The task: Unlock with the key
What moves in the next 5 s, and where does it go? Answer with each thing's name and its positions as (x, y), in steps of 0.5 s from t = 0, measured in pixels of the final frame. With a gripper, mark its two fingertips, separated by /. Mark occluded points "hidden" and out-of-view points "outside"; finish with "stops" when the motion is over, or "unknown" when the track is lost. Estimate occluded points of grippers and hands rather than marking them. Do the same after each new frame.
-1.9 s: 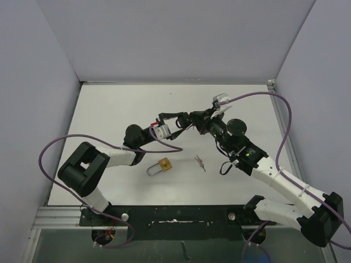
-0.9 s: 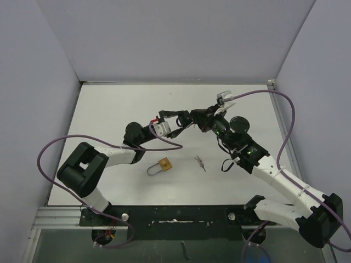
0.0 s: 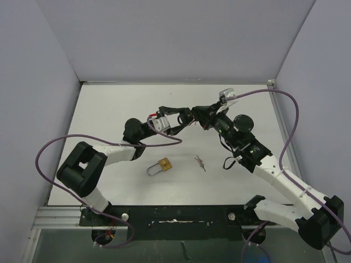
black padlock: (185, 117) (184, 114) (183, 113) (184, 111) (185, 112) (185, 112) (183, 110) (183, 108) (184, 110) (184, 110) (180, 102)
black-headed keys: (195, 116) (193, 113) (192, 112) (192, 110) (195, 111) (194, 111) (193, 109) (191, 106) (192, 108) (192, 107) (188, 94)
robot's left gripper: (186, 110)/(190, 121) (185, 108)/(190, 119) (184, 106)/(189, 117) (184, 104)/(189, 115) (185, 105)/(190, 116) (185, 105)/(190, 116) (183, 103)/(189, 114) (183, 101)/(189, 111) (183, 102)/(189, 112) (184, 104)/(190, 114) (179, 96)/(185, 106)
robot's right gripper: (193, 108)/(194, 108) (191, 106)/(193, 105) (190, 105)/(191, 104) (190, 103)/(191, 103) (193, 103)/(194, 103) (192, 103)/(193, 103) (190, 101)/(191, 101) (188, 99)/(190, 99) (190, 100)/(191, 100) (190, 101)/(192, 101) (184, 113)/(191, 110)

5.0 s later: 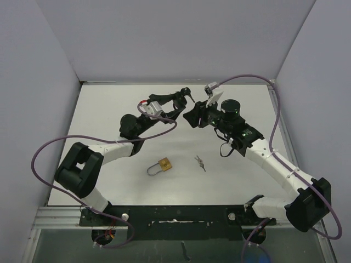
black padlock: (179, 101) (178, 100) (179, 103) (185, 112) (186, 113) (186, 114) (186, 113) (188, 112) stops
black-headed keys: (188, 93) (186, 97) (186, 98) (192, 106) (193, 109) (195, 110) (196, 110) stops
robot's left gripper: (178, 95)/(185, 105) (175, 92)/(183, 102) (177, 97)/(184, 107) (184, 107)/(190, 117) (186, 109)/(191, 119) (186, 109)/(191, 119) (186, 108)/(191, 118) (187, 107)/(193, 116) stops
robot's right gripper: (184, 114)/(191, 111) (186, 113)/(198, 107) (193, 106)/(207, 99) (192, 103)/(201, 98) (190, 103)/(195, 101) stops

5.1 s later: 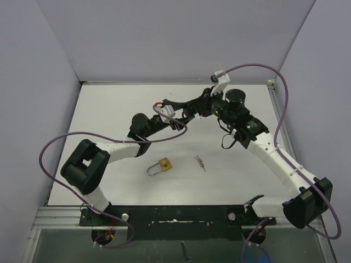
black padlock: (189, 110) (188, 112) (186, 114) (185, 112) (185, 112) (188, 110) (190, 107) (190, 106) (187, 104) (181, 104) (175, 105)
black-headed keys: (199, 109) (198, 110) (196, 111) (195, 111) (195, 110) (196, 107) hidden hidden hidden (183, 93) (176, 90)
robot's left gripper: (188, 104)/(194, 114) (188, 105)/(194, 114) (187, 108)/(193, 116) (185, 108)/(192, 116) (185, 108)/(192, 115) (186, 106)/(194, 113) (187, 102)/(196, 108) (187, 101)/(197, 107) (185, 102)/(195, 107) (165, 94)/(176, 96) (166, 97)/(176, 97)
robot's right gripper: (191, 102)/(192, 101) (191, 101)/(192, 101) (190, 103)/(191, 103) (188, 103)/(189, 103) (188, 102)/(189, 101) (190, 100)/(191, 100) (191, 96)/(193, 96) (192, 95)/(193, 95) (192, 93)/(201, 95) (215, 92)/(229, 96) (196, 110)/(210, 110)

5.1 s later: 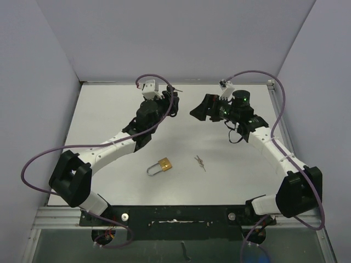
robot's left gripper: (167, 99)/(177, 97) (169, 99)/(178, 97) (171, 100)/(180, 98) (171, 101)/(180, 98) (172, 101)/(181, 98) (172, 101)/(181, 98) (172, 101)/(181, 98) (165, 101)/(175, 98) (149, 101)/(159, 100) (139, 106)/(149, 105) (144, 112)/(153, 111)
robot's right gripper: (191, 112)/(204, 112) (182, 117)/(194, 117) (178, 115)/(190, 115) (178, 115)/(191, 116) (179, 113)/(192, 114) (176, 115)/(189, 116) (176, 114)/(189, 115) (185, 109)/(200, 109) (198, 108)/(215, 108) (201, 112)/(217, 112) (203, 113)/(219, 113)

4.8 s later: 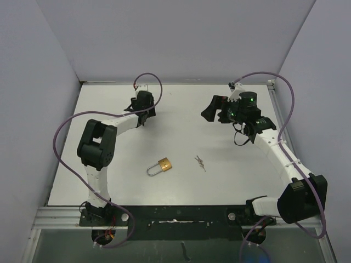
robot's left gripper: (141, 112)/(150, 110) (147, 113)/(156, 112) (154, 117)/(163, 117) (152, 116)/(168, 116) (146, 102)/(164, 103) (146, 117)/(164, 117) (145, 127)/(162, 127) stops
robot's right gripper: (202, 113)/(218, 114) (203, 113)/(219, 114) (203, 115)/(219, 115) (202, 115)/(218, 116) (201, 117)/(217, 117) (192, 140)/(208, 137) (199, 158)/(208, 156) (198, 159)/(205, 158) (198, 160)/(203, 159) (198, 161)/(202, 160) (198, 161)/(200, 160)

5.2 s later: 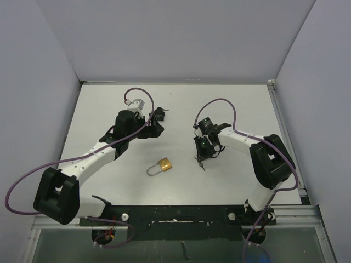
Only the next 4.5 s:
small silver keys: (200, 163) (198, 152) (194, 141) (193, 123) (192, 120) (191, 121) (191, 121) (192, 122) stops
robot's left gripper: (147, 129)/(163, 129) (149, 128)/(165, 128) (164, 125)/(175, 128) (176, 129)/(185, 138) (181, 123)/(190, 134) (190, 116)/(196, 127) (194, 123)/(197, 132) (193, 127)/(195, 135) (194, 127)/(195, 132) (194, 128)/(194, 130)
robot's right gripper: (198, 160)/(200, 160) (199, 152)/(200, 151) (194, 135)/(195, 135) (193, 117)/(194, 116) stops

